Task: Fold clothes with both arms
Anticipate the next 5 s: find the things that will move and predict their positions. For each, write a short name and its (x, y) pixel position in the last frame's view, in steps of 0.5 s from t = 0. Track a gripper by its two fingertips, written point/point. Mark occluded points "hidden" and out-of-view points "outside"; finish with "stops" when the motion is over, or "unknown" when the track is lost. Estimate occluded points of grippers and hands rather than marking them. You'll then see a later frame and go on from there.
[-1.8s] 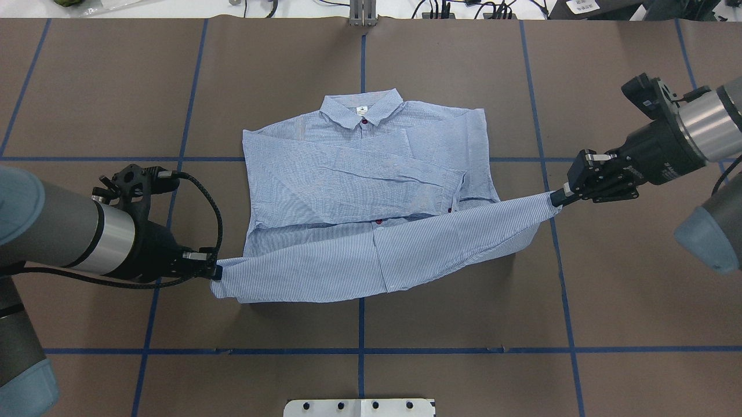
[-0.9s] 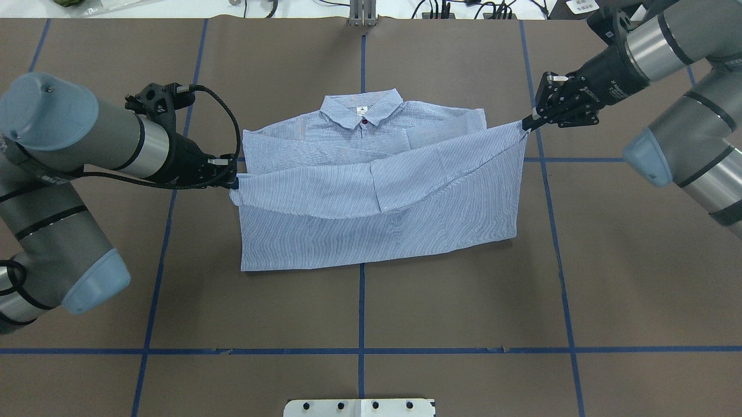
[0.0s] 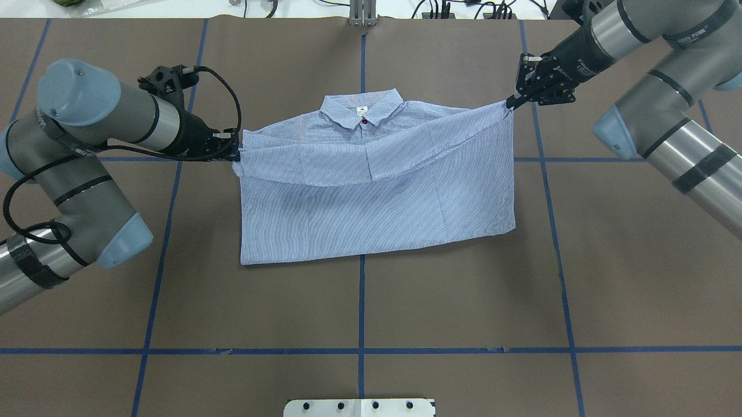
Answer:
light blue striped shirt: (376, 182) (375, 181) (374, 181) (373, 182) (373, 182) (373, 182) (373, 182) (373, 182) (375, 183) (395, 200) (415, 218)
robot's left gripper: (238, 158)/(238, 157) (234, 156)/(234, 156) (236, 155)/(237, 154) (232, 153)/(242, 150) (212, 146)/(250, 136) (212, 141)/(249, 131) (214, 141)/(251, 129) (214, 141)/(251, 129) (213, 141)/(250, 129) (212, 140)/(250, 128) (209, 133)/(247, 120)
robot's right gripper: (508, 106)/(508, 106) (506, 108)/(506, 108) (500, 106)/(500, 106) (495, 105)/(502, 109) (489, 102)/(521, 120) (477, 161)/(512, 175) (482, 196)/(517, 208) (481, 204)/(515, 215) (487, 208)/(505, 214) (502, 216)/(502, 216) (525, 254)/(525, 255)

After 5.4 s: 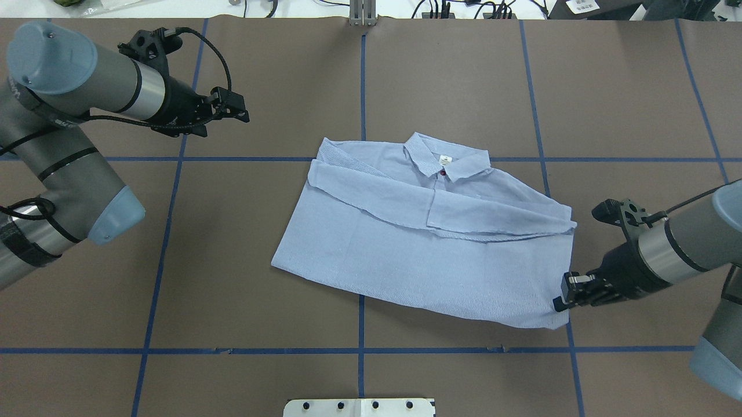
light blue striped shirt: (431, 232) (454, 279) (456, 288) (456, 288) (456, 288) (456, 288) (456, 288) (456, 288) (456, 288) (445, 276) (423, 252)
robot's left gripper: (208, 132)/(247, 119) (208, 132)/(246, 119) (211, 135)/(249, 123) (248, 197)/(286, 181) (280, 260)/(317, 240) (282, 273)/(317, 256) (284, 274)/(316, 259) (292, 272)/(310, 263) (302, 268)/(305, 267) (299, 237)/(299, 236) (293, 152)/(293, 152)
robot's right gripper: (554, 305)/(554, 305) (562, 384)/(564, 384) (527, 384)/(556, 382) (518, 279)/(554, 283) (527, 234)/(562, 241) (523, 232)/(559, 240) (523, 232)/(558, 240) (523, 230)/(559, 239) (525, 230)/(560, 238) (528, 225)/(563, 234) (534, 214)/(569, 224)

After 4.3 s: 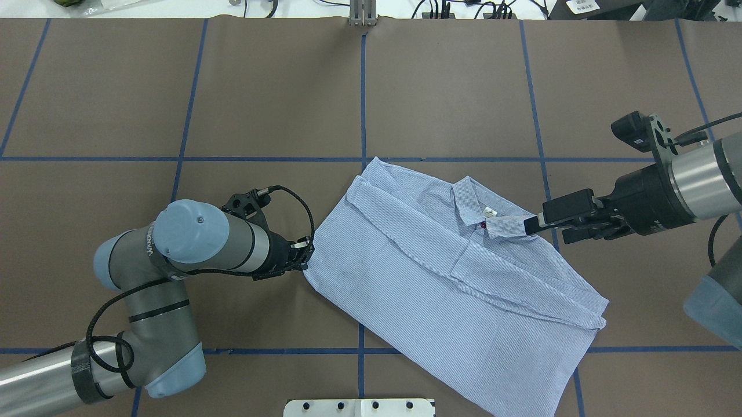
light blue striped shirt: (456, 288) (434, 264) (412, 239) (399, 219) (394, 206) stops
robot's left gripper: (304, 263)/(304, 263) (293, 190)/(293, 190) (300, 125)/(300, 125) (324, 99)/(324, 98) (326, 80)/(326, 80) (322, 77)/(336, 69) (286, 90)/(318, 73) (237, 112)/(269, 96) (194, 140)/(230, 127) (177, 156)/(216, 143) (184, 165)/(223, 152)
robot's right gripper: (526, 228)/(561, 237) (531, 219)/(566, 228) (536, 210)/(571, 221) (538, 208)/(573, 219) (537, 204)/(572, 216) (535, 196)/(570, 208) (499, 172)/(537, 185) (440, 171)/(485, 180) (409, 174)/(454, 176) (390, 173)/(432, 169) (377, 186)/(418, 178)

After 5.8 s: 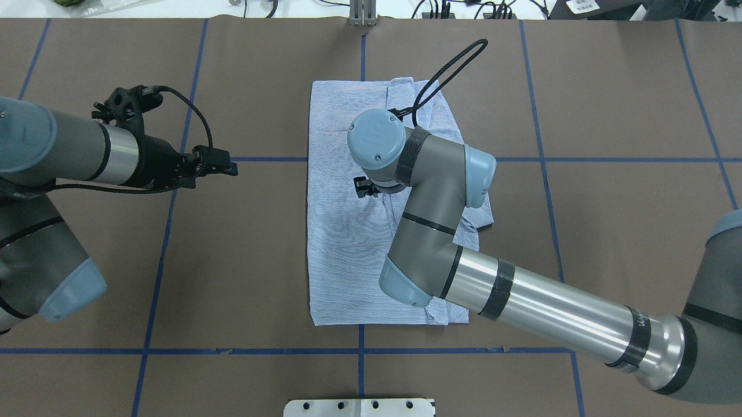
robot's left gripper: (197, 182)/(235, 170) (198, 184)/(237, 173) (201, 185)/(239, 174) (210, 191)/(248, 180) (219, 195)/(258, 183) (228, 196)/(267, 184) (241, 194)/(280, 182) (245, 194)/(284, 181) (262, 227)/(301, 213) (295, 292)/(335, 274) (308, 321)/(345, 306)
robot's right gripper: (378, 193)/(417, 182) (380, 200)/(419, 187) (384, 201)/(422, 189) (391, 199)/(429, 186) (408, 197)/(446, 183) (439, 192)/(478, 176) (483, 190)/(522, 173) (489, 176)/(529, 159) (477, 181)/(519, 165) (487, 203)/(532, 188) (485, 209)/(530, 197)

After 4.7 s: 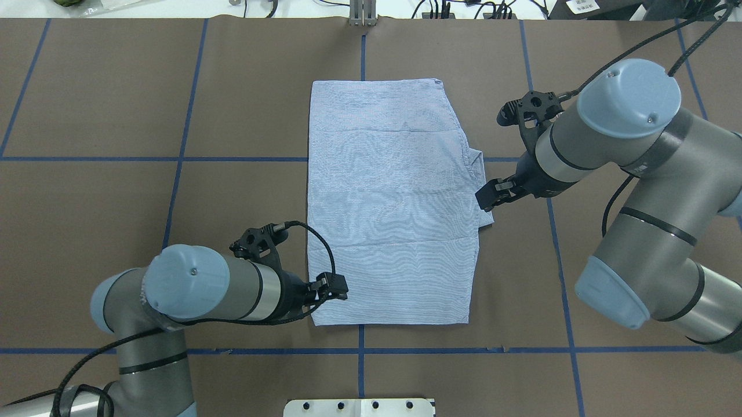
robot's left gripper: (303, 309)/(343, 292) (309, 320)/(344, 306) (315, 316)/(338, 306) (319, 313)/(334, 307) (327, 308)/(327, 308) (328, 306)/(328, 306) (327, 305)/(327, 305) stops
robot's right gripper: (486, 206)/(531, 193) (485, 209)/(530, 198) (484, 209)/(530, 198) (484, 209)/(529, 198) (480, 211)/(526, 203) (444, 242)/(493, 246) (428, 273)/(474, 290) (440, 291)/(485, 308) (439, 302)/(483, 319) (435, 304)/(478, 321) (434, 300)/(475, 320)

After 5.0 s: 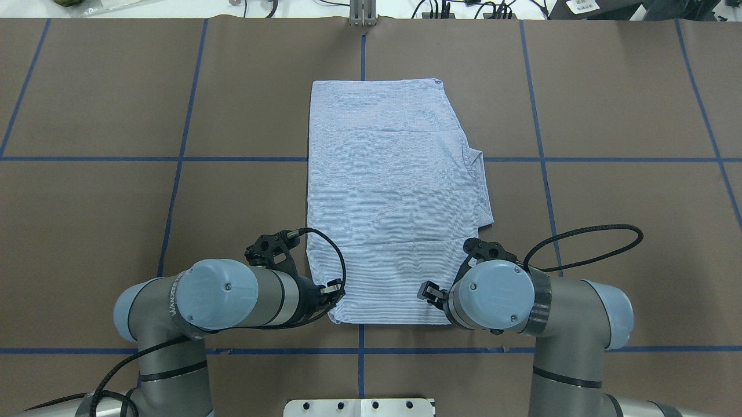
light blue striped shirt: (391, 204) (391, 204) (391, 204) (391, 204) (391, 204) (391, 204) (391, 204) (389, 207) (386, 219) (378, 243) (363, 297)
robot's left gripper: (332, 302)/(332, 302) (332, 302)/(332, 301) (332, 302)/(333, 302) (332, 301)/(332, 301) (332, 301)/(332, 301) (332, 301)/(332, 301) (333, 299)/(333, 299) (330, 302)/(330, 302) (320, 308)/(320, 308) (301, 330)/(301, 330) (282, 395)/(282, 395)
robot's right gripper: (433, 300)/(475, 320) (436, 301)/(477, 320) (435, 301)/(474, 320) (440, 305)/(465, 317) (441, 305)/(457, 312) (447, 306)/(449, 306) (443, 303)/(445, 304) (437, 301)/(438, 302) (435, 304)/(437, 305) (437, 325)/(439, 326) (434, 372)/(436, 373)

